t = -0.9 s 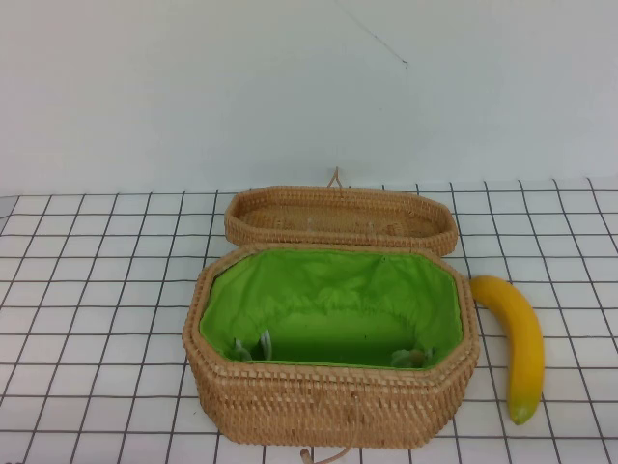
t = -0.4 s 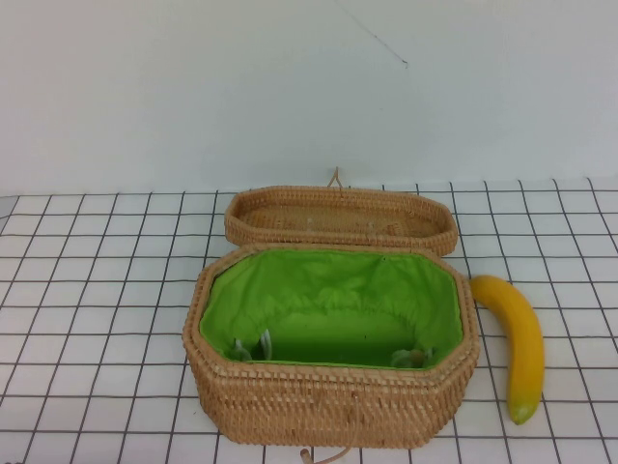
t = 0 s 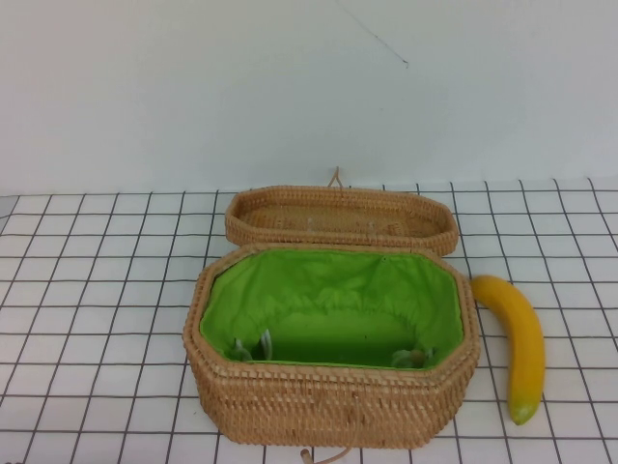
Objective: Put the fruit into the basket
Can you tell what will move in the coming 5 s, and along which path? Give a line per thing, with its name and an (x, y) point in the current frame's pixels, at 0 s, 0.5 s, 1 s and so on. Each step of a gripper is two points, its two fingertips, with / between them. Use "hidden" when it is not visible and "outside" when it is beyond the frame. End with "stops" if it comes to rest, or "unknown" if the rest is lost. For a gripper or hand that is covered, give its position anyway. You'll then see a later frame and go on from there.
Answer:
yellow banana: (519, 336) (519, 336) (519, 336) (519, 336) (519, 336) (522, 333) (532, 319) (542, 304) (483, 203) (397, 186) (325, 293)
black robot gripper: outside outside outside outside outside (536, 294)/(573, 292) (538, 302)/(576, 298) (540, 310)/(578, 303) (482, 222)/(518, 206) (402, 206)/(432, 184) (337, 300)/(360, 279)

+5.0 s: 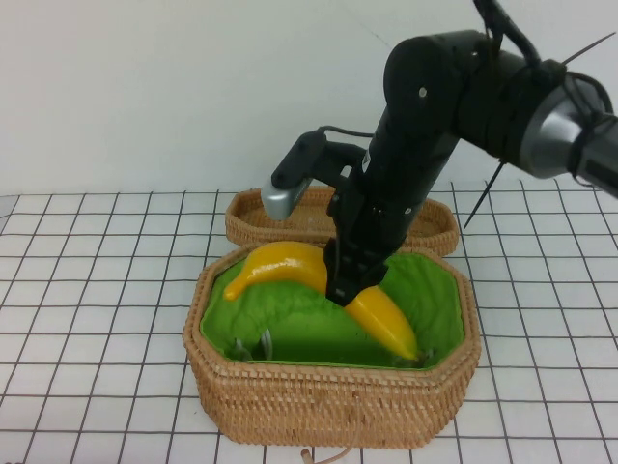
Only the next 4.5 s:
yellow banana: (326, 288) (316, 334) stops
black robot gripper: (337, 302)/(358, 279) (390, 291)/(420, 275) (538, 295)/(549, 287) (614, 292)/(616, 300) outside outside outside outside outside outside

